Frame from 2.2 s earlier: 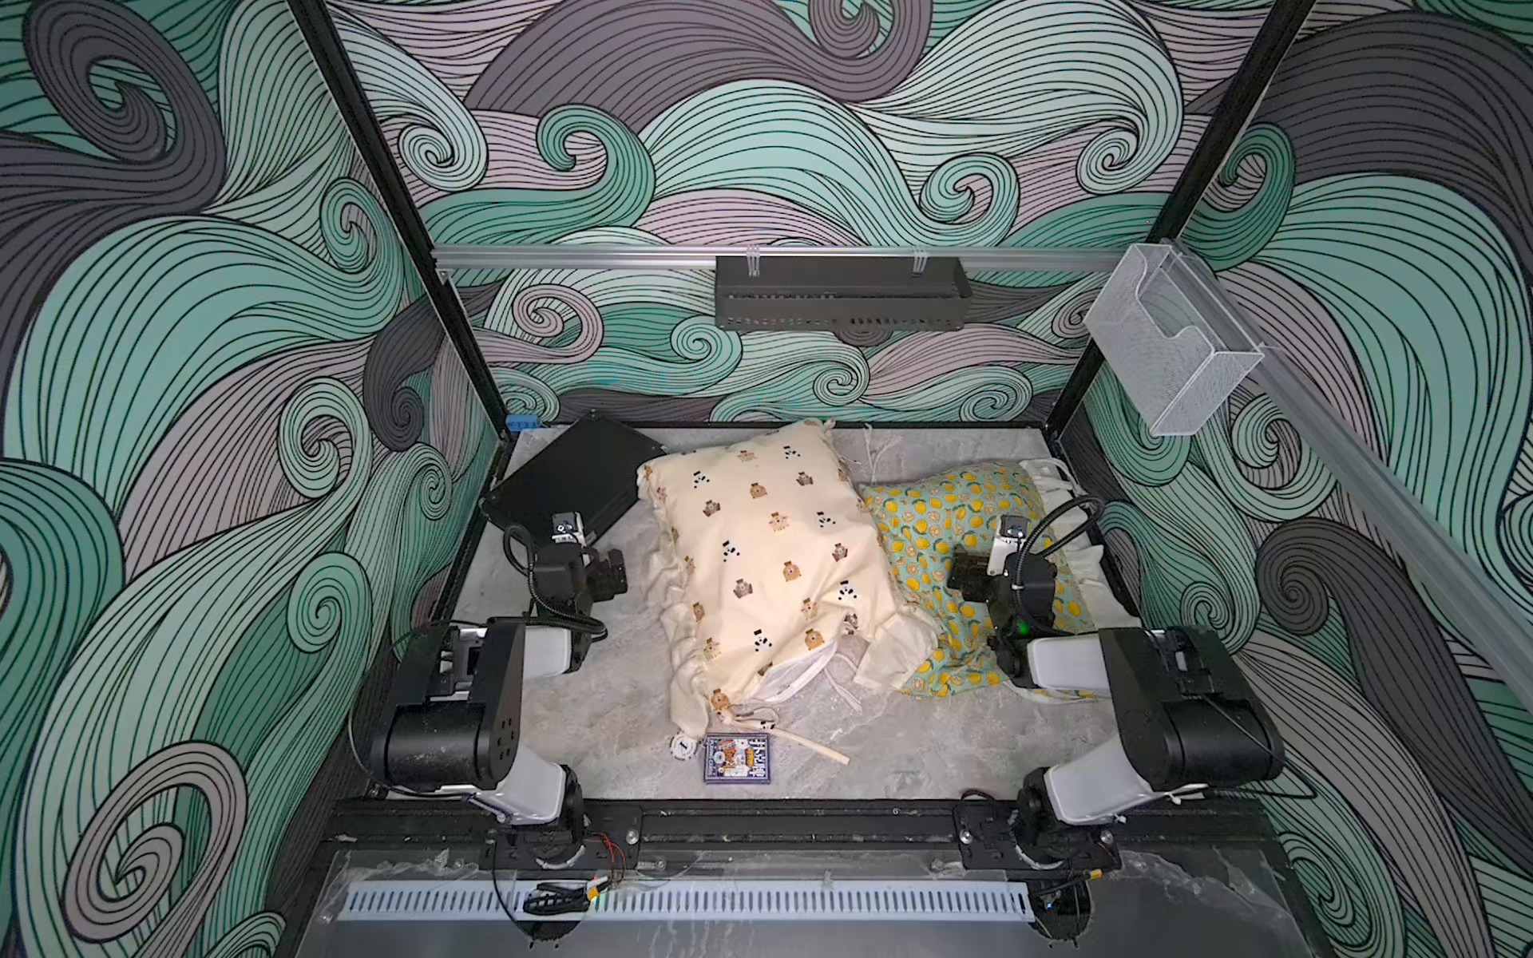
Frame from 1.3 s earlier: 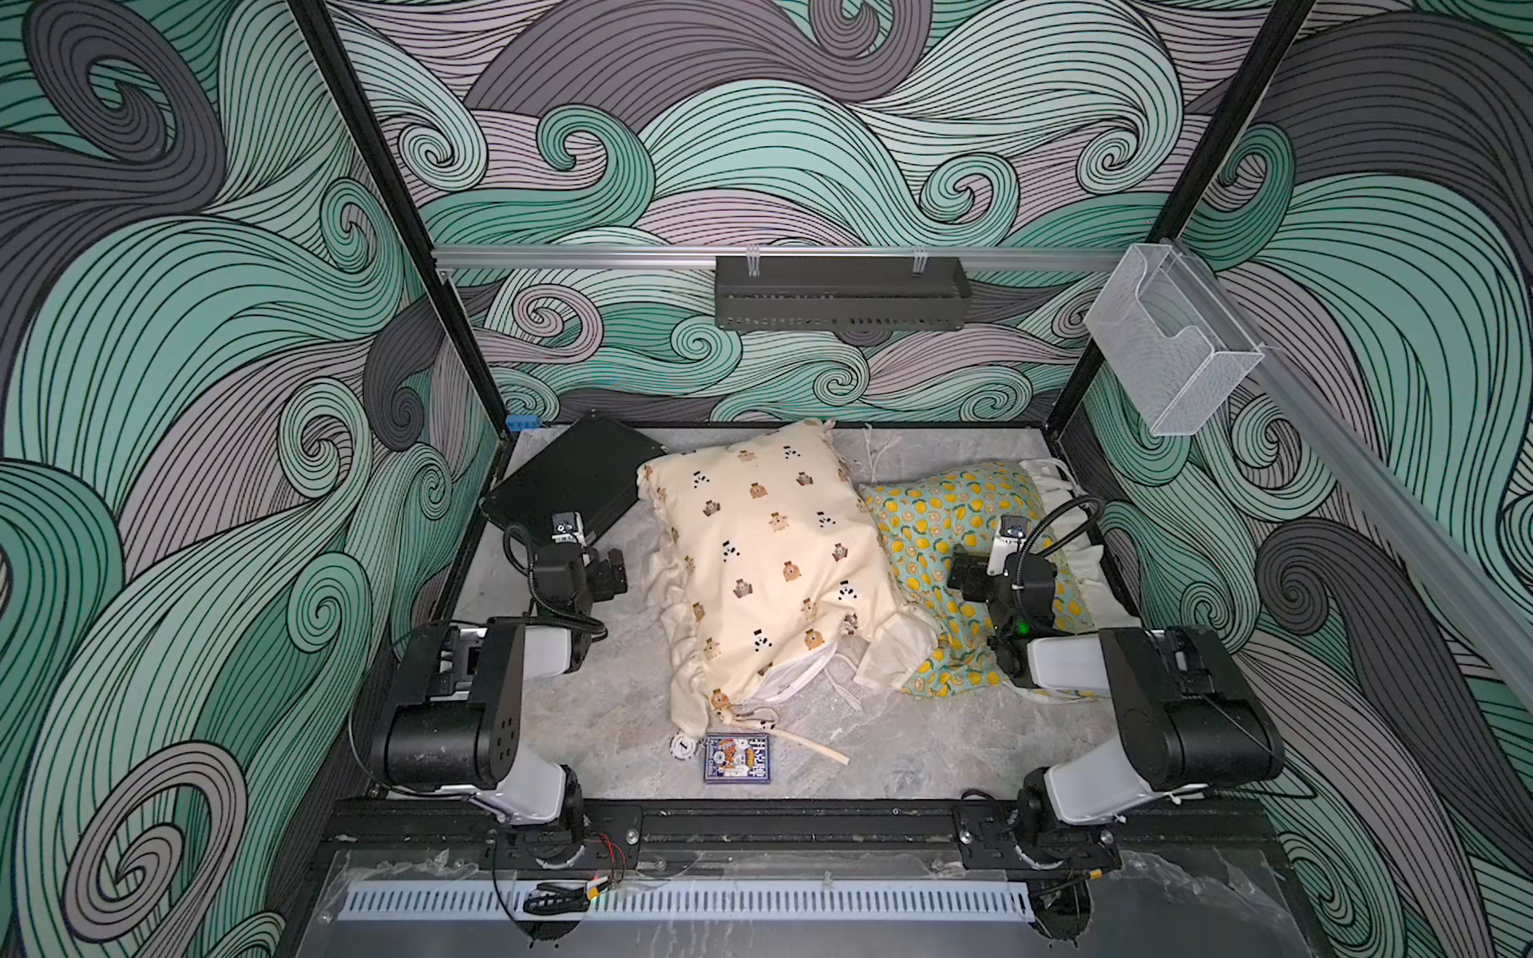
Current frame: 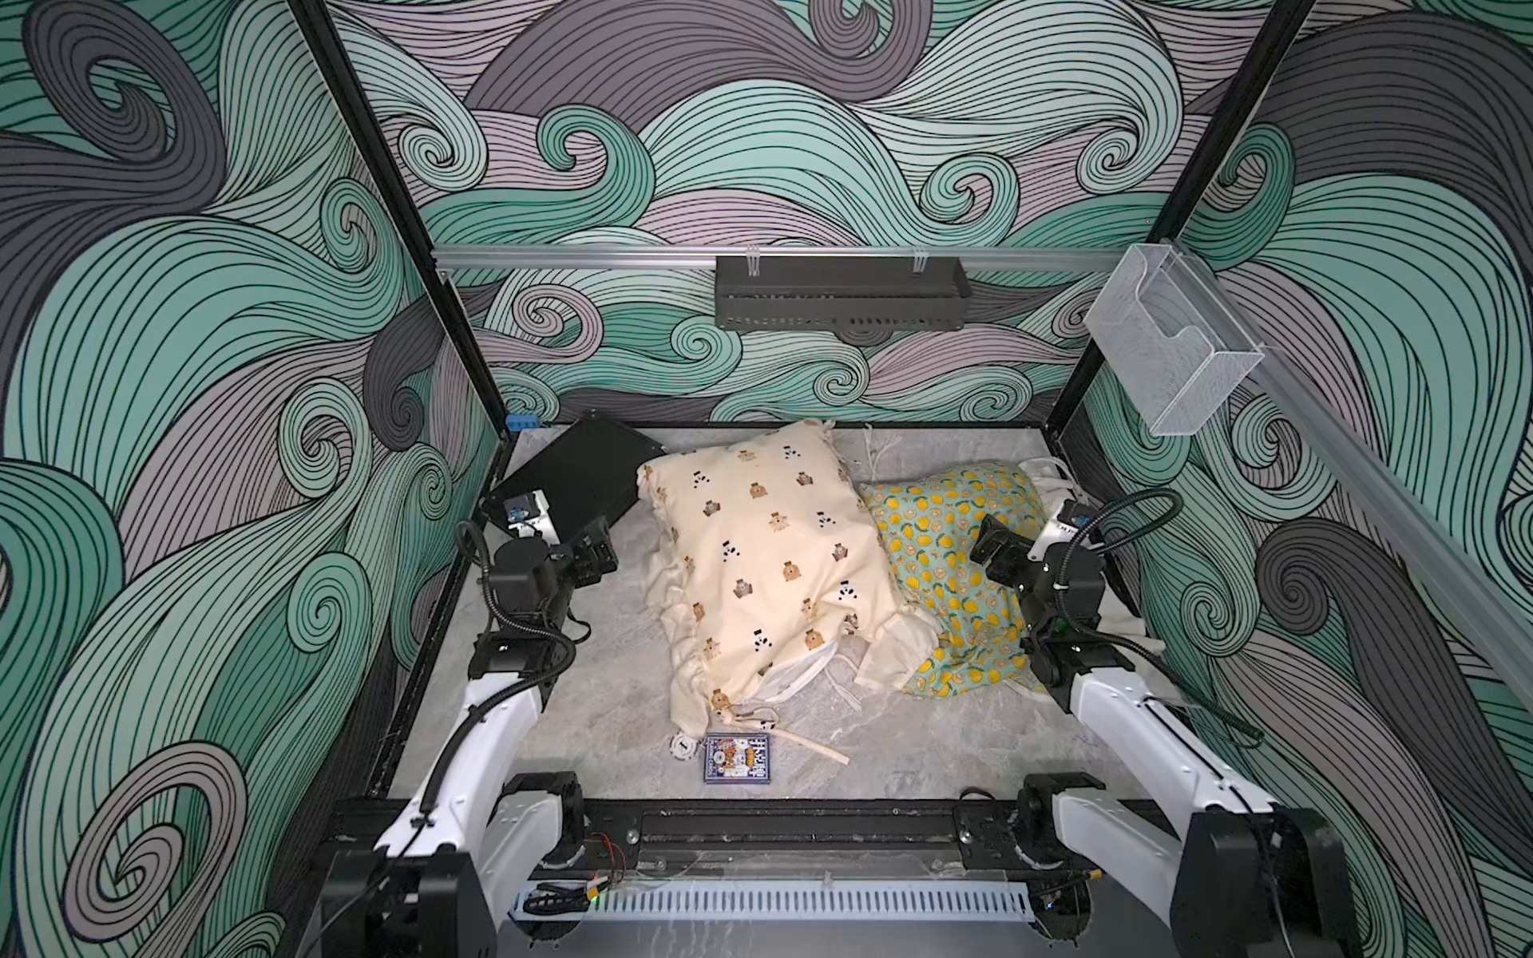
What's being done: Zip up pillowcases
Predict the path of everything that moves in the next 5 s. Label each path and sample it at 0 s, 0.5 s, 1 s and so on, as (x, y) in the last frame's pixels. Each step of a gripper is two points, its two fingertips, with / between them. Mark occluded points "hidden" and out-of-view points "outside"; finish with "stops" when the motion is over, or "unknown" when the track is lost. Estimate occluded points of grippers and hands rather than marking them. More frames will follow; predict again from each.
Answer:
robot's left gripper: (542, 538)/(603, 520) (547, 582)/(596, 546) (609, 618)/(653, 583) (654, 651)/(699, 618) (676, 700)/(711, 670) (693, 686)/(711, 671) (701, 669)/(703, 667) (688, 640)/(690, 639) (670, 617)/(673, 615) (665, 657)/(684, 637) (678, 676)/(698, 655)
robot's right gripper: (986, 518)/(1043, 540) (953, 522)/(1001, 547) (848, 582)/(897, 581) (808, 655)/(856, 638) (805, 666)/(855, 648) (812, 659)/(864, 643) (826, 647)/(880, 636) (837, 638)/(892, 632) (841, 635)/(897, 631) (836, 644)/(889, 637) (812, 664)/(863, 652)

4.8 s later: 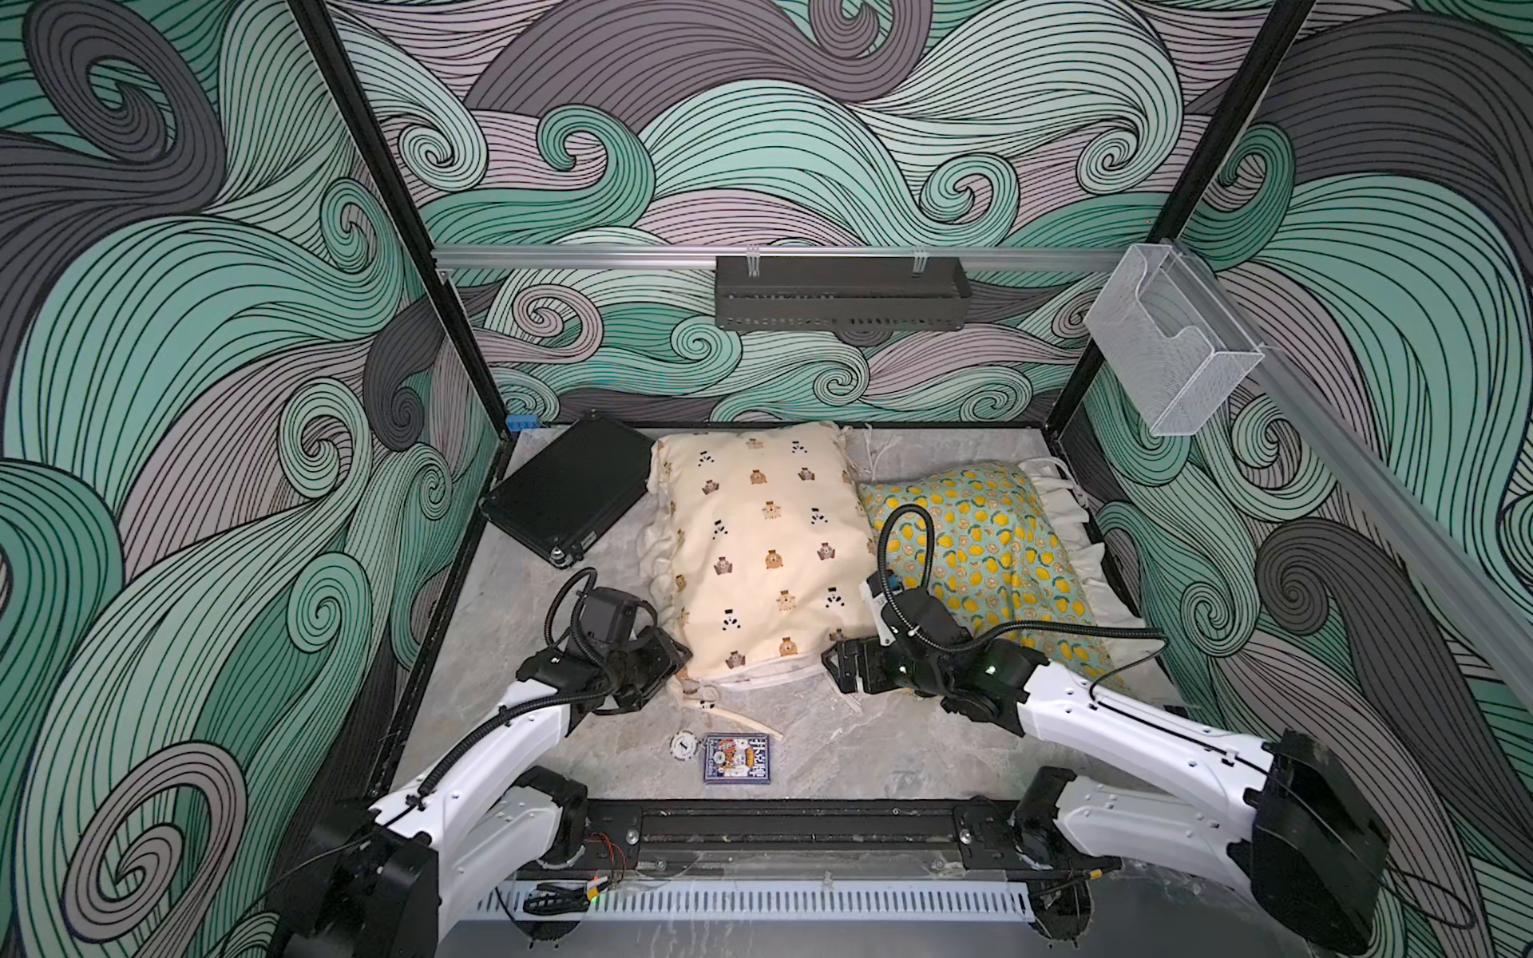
robot's left gripper: (670, 677)/(691, 655) (691, 666)/(696, 660) (692, 654)/(695, 651) (697, 645)/(700, 642) (700, 641)/(703, 637) stops
robot's right gripper: (822, 659)/(875, 648) (792, 678)/(842, 662) (752, 692)/(801, 668) (751, 689)/(781, 673) (726, 693)/(743, 683) (714, 674)/(730, 665) (710, 672)/(725, 663) (711, 662)/(725, 653) stops

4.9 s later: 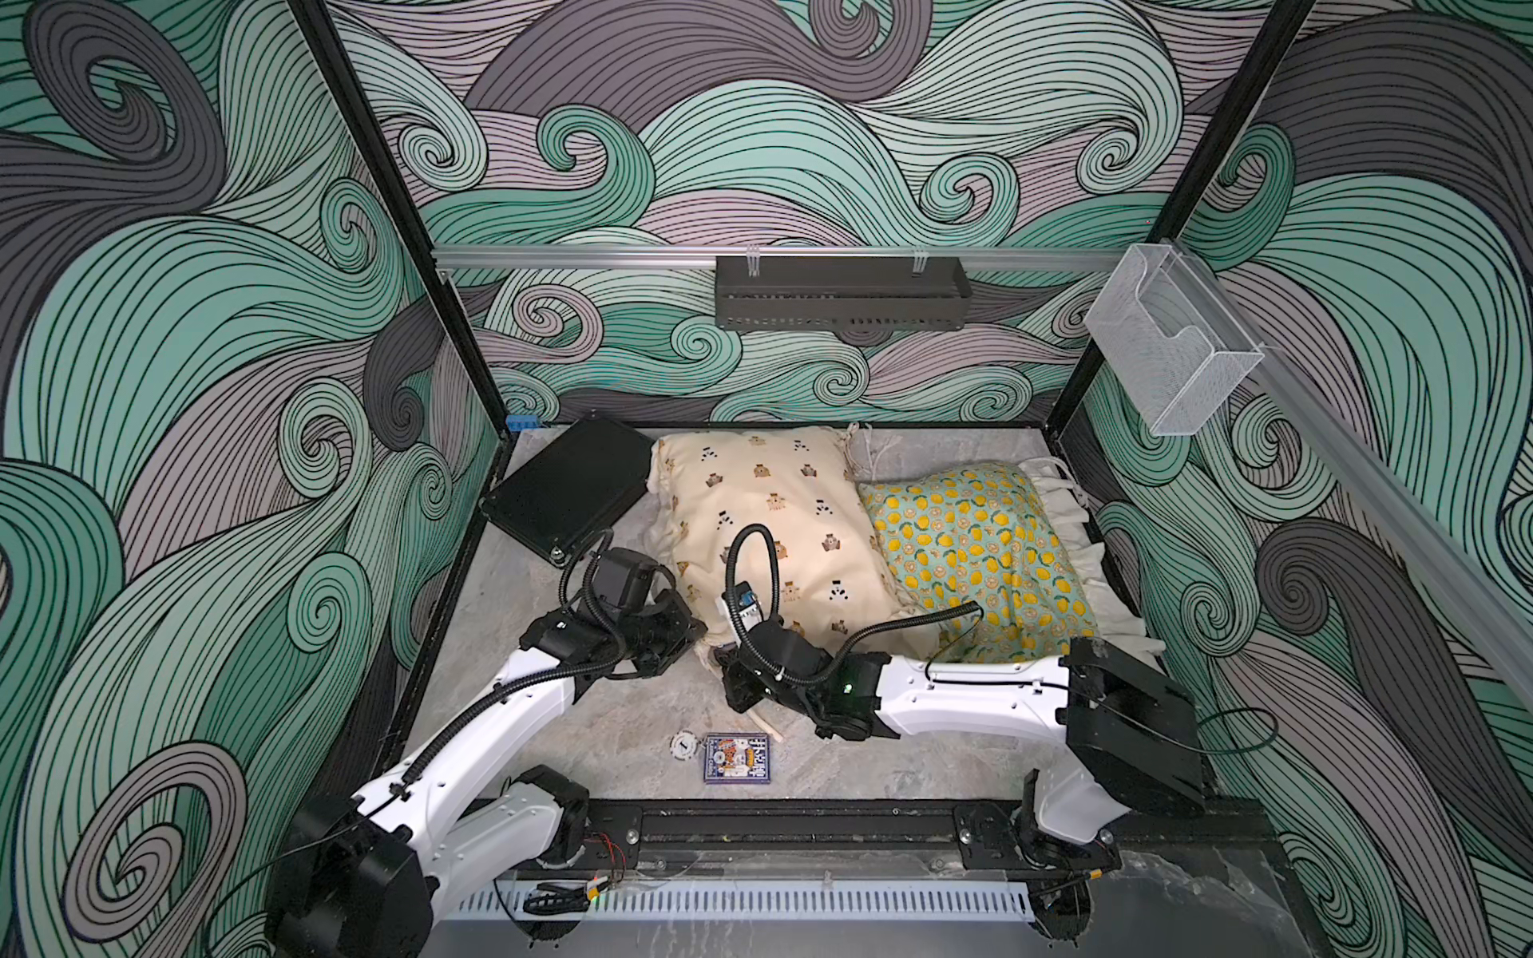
robot's left gripper: (702, 633)/(705, 630) (684, 625)/(686, 622) (672, 619)/(674, 615) (655, 615)/(657, 612) (644, 612)/(647, 608) (637, 605)/(639, 602) (631, 604)/(633, 601) (626, 603)/(628, 599) stops
robot's right gripper: (717, 653)/(719, 652) (718, 662)/(720, 660) (720, 661)/(722, 659) (726, 664)/(729, 663) (746, 667)/(748, 665) (764, 666)/(766, 665) (782, 669)/(785, 668) (802, 671)/(805, 670) (827, 673)/(830, 673) (843, 674)/(846, 673) (833, 666)/(845, 663)

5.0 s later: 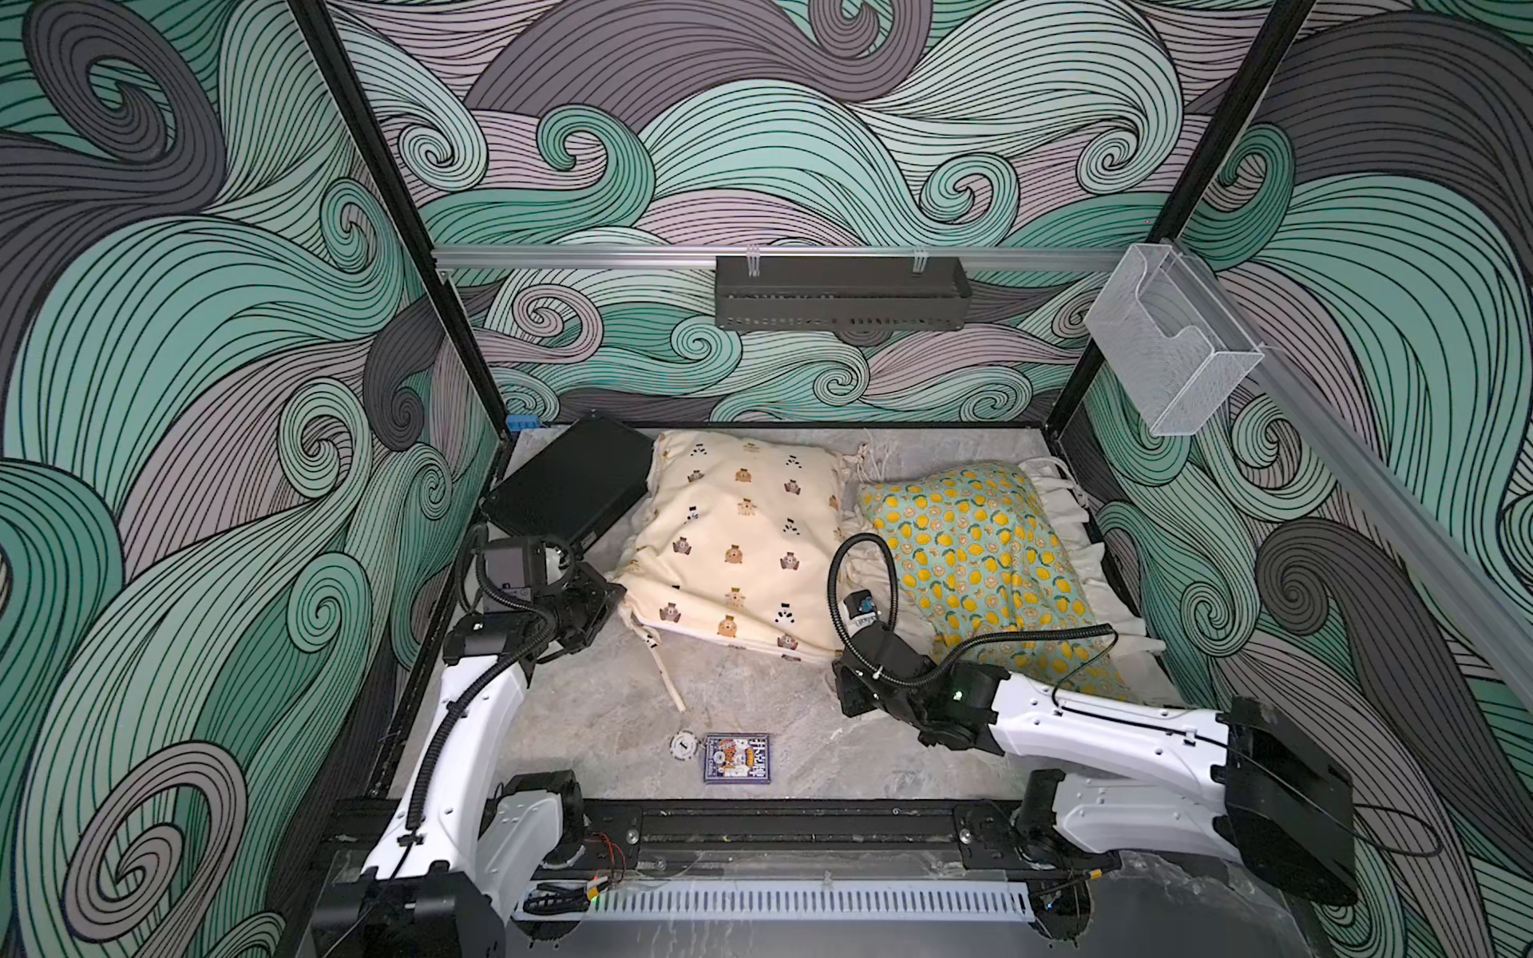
cream animal-print pillow: (743, 546) (741, 546) (735, 546) (693, 530) stops
robot's left gripper: (621, 594)/(623, 590) (620, 592)/(622, 588) (609, 589)/(612, 585) (582, 564)/(585, 561) (571, 584)/(575, 580) (531, 586)/(561, 558) (592, 602)/(623, 576) (711, 638)/(743, 628) (820, 660)/(855, 663) (874, 667)/(910, 677) (911, 683)/(939, 692)
robot's right gripper: (833, 666)/(845, 663) (797, 622)/(842, 611) (767, 585)/(821, 582) (722, 547)/(773, 543) (715, 545)/(764, 539) (748, 542)/(799, 534) (841, 610)/(895, 604) (890, 665)/(947, 670) (924, 653)/(982, 675) (952, 642)/(1007, 674) (955, 630)/(1006, 666)

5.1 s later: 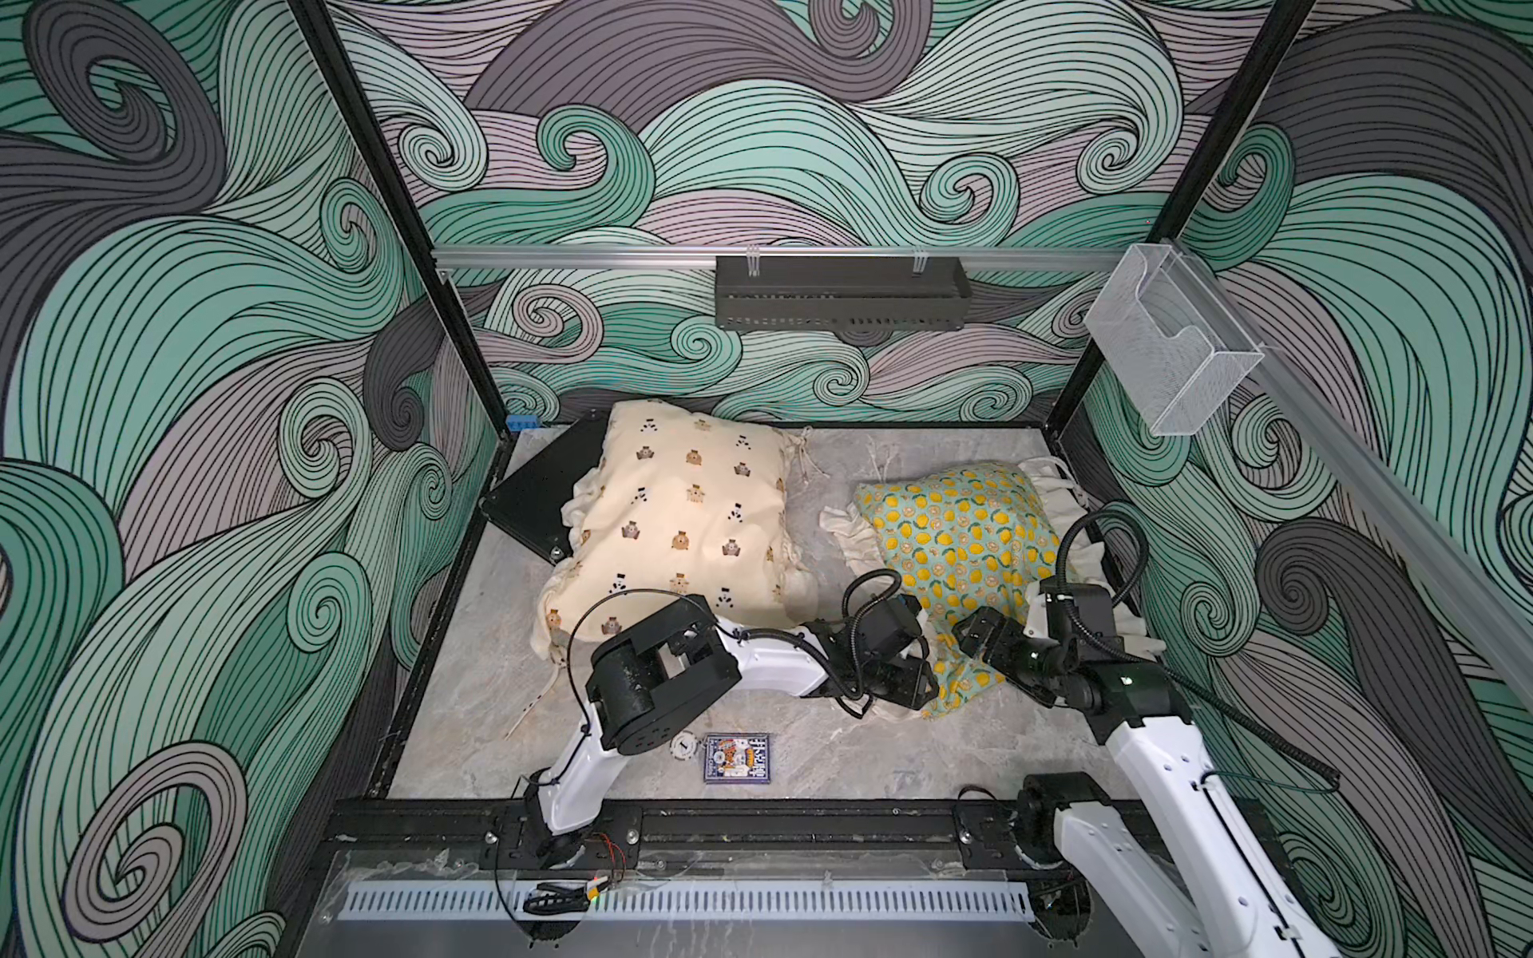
green lemon-print pillow: (982, 577) (980, 575) (972, 579) (956, 582) (927, 561) (917, 553) stops
robot's left gripper: (914, 685)/(937, 691) (918, 678)/(921, 679) (899, 657)/(902, 657) (870, 651)/(873, 650) (863, 647)/(866, 645) stops
robot's right gripper: (955, 628)/(1006, 664) (955, 631)/(1007, 667) (954, 597)/(1002, 637) (912, 555)/(956, 590) (854, 515)/(898, 541) (884, 530)/(932, 555) (905, 625)/(943, 644) (874, 679)/(897, 689) (863, 679)/(880, 686) (866, 670)/(879, 674) (871, 668)/(879, 670)

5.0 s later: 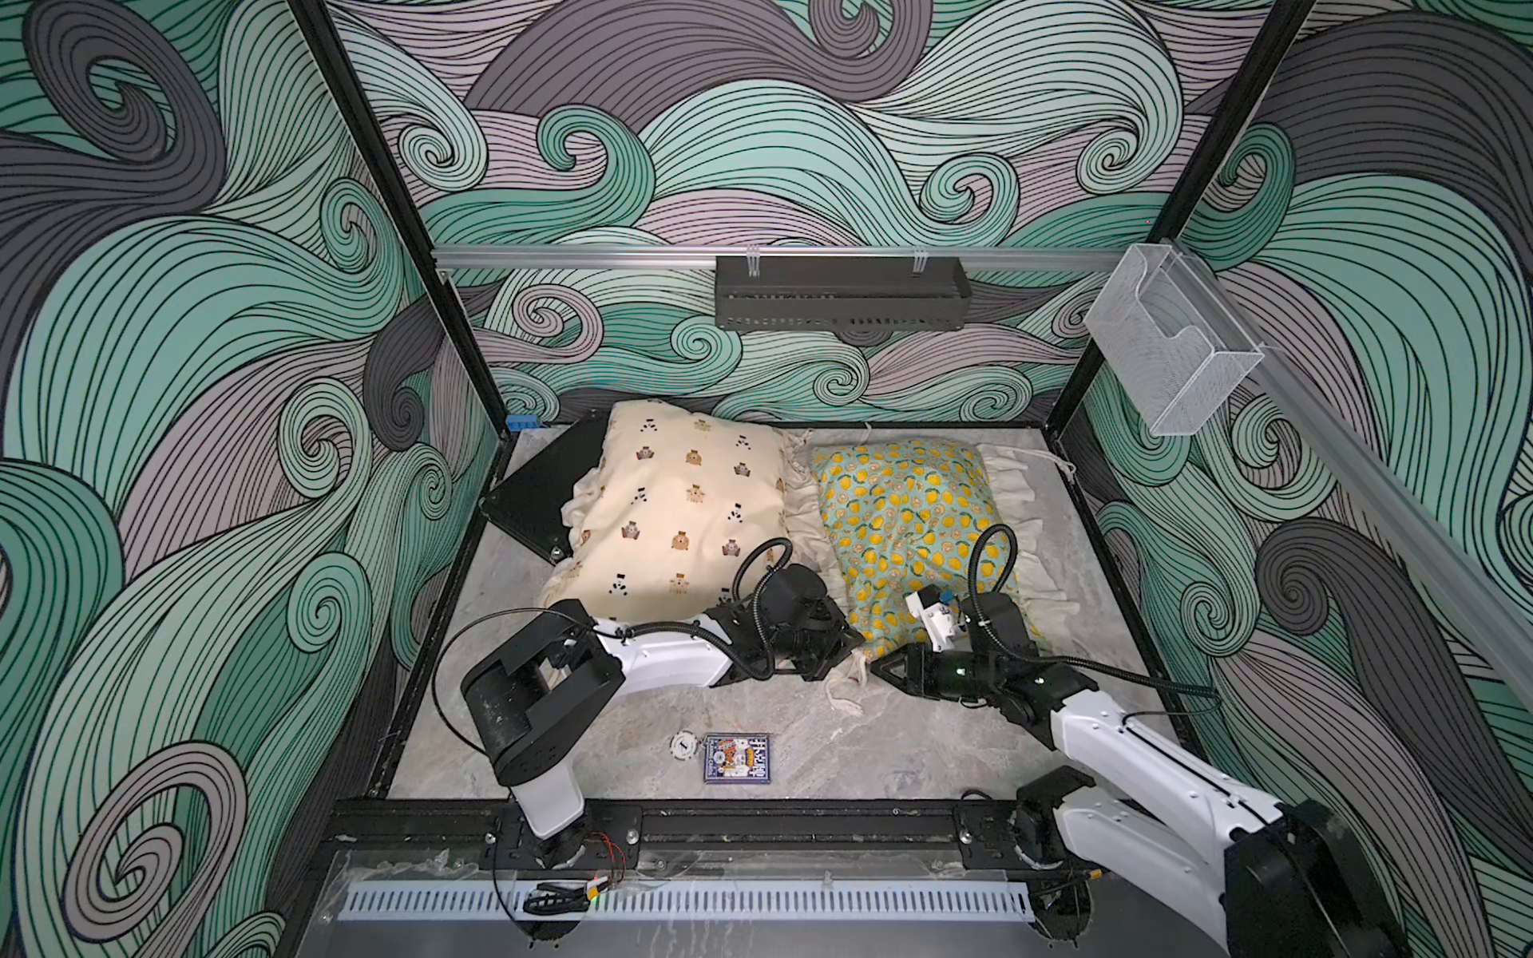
green lemon-print pillow: (915, 551) (915, 551) (915, 551) (915, 551) (910, 551) (903, 553) (896, 556) (889, 556) stops
robot's left gripper: (862, 644)/(863, 642) (862, 644)/(863, 642) (862, 644)/(863, 641) (852, 637)/(854, 635) (836, 621)/(837, 619) (811, 602)/(813, 601) (787, 589)/(789, 587) (774, 583)/(775, 581) (763, 578)/(764, 576) (753, 582)/(755, 580) (746, 583)/(748, 582)
robot's right gripper: (871, 668)/(879, 670) (873, 668)/(878, 670) (875, 669)/(877, 669) (880, 676)/(881, 676) (882, 679)/(884, 680) (888, 683)/(890, 684) (893, 686)/(895, 687) (899, 691)/(901, 691) (907, 694)/(909, 695) (920, 693)/(922, 694) (934, 694)/(936, 695)

